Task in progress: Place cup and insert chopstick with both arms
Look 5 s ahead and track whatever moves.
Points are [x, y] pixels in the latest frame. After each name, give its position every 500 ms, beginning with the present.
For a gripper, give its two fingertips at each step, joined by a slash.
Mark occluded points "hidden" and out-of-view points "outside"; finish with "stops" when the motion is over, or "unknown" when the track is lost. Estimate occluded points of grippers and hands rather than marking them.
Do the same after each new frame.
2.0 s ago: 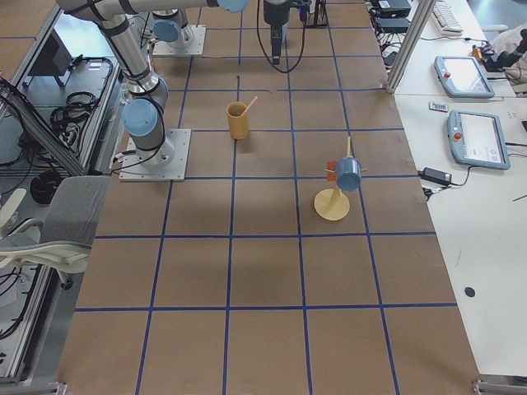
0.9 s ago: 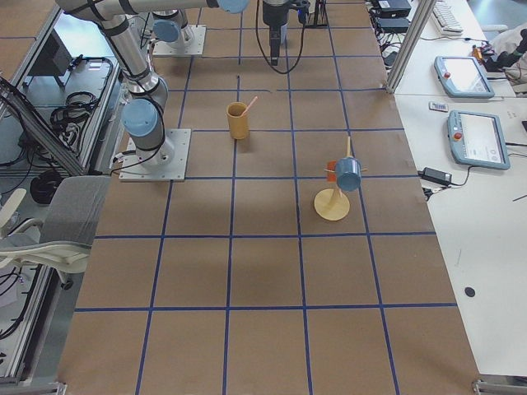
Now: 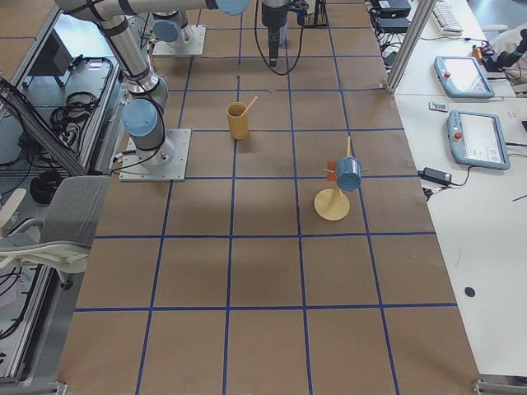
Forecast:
robot's left gripper: outside outside outside outside outside outside [281, 8]/[284, 18] [280, 17]/[281, 28] [280, 23]/[281, 31] [281, 27]/[281, 28] [292, 30]/[292, 30]
robot's right gripper: [273, 50]/[273, 66] [273, 50]/[273, 66] [273, 50]/[272, 66] [272, 51]/[272, 66] [270, 49]/[269, 65] [265, 53]/[264, 70] [254, 73]/[253, 88] [246, 86]/[245, 101] [252, 89]/[250, 104] [251, 96]/[250, 105] [253, 100]/[252, 105]

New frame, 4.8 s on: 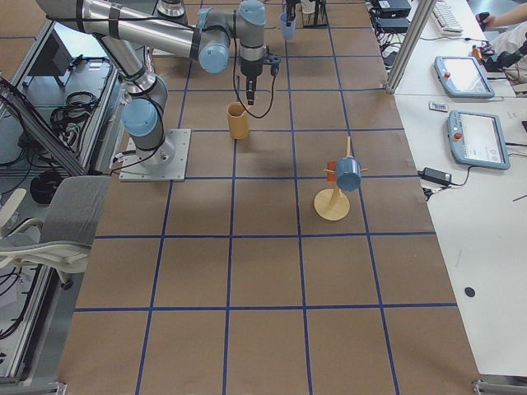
light blue cup: [287, 26] [289, 44] [290, 62] [292, 78] stops
pink chopstick: [245, 113] [245, 113] [245, 113] [245, 113] [245, 112] [245, 111] [250, 101] [257, 89] [270, 74] [288, 54] [298, 46]
robot's left gripper: [287, 25]/[288, 26] [289, 43]/[290, 43] [294, 63]/[294, 63] [292, 69]/[294, 70] [296, 67]/[303, 73] [304, 33]/[313, 40] outside/[296, 7] outside outside stops
robot's right gripper: [251, 99]/[251, 105] [254, 100]/[253, 104] [256, 99]/[255, 104] [256, 100]/[256, 104] [256, 100]/[256, 102] [256, 99]/[256, 100] [258, 89]/[258, 91] [265, 72]/[265, 74] [287, 48]/[288, 50] [305, 28]/[305, 30] [309, 23]/[309, 25]

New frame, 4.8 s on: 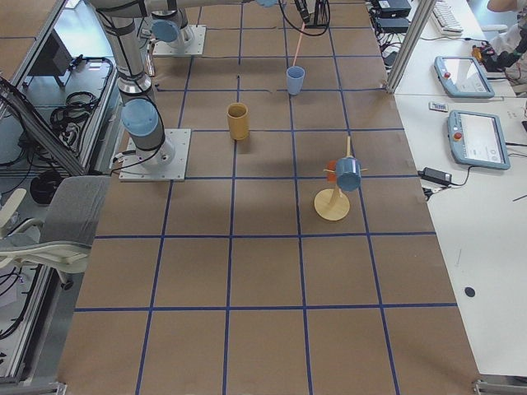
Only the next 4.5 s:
pink chopstick: [298, 44] [299, 48] [299, 52] [300, 58] [301, 71] [301, 76] stops
robot's right gripper: [307, 22]/[308, 23] [308, 27]/[309, 29] [308, 30]/[308, 32] [309, 34]/[309, 36] [307, 32]/[309, 41] [290, 29]/[293, 44] [270, 44]/[270, 58] [270, 52]/[271, 66] stops

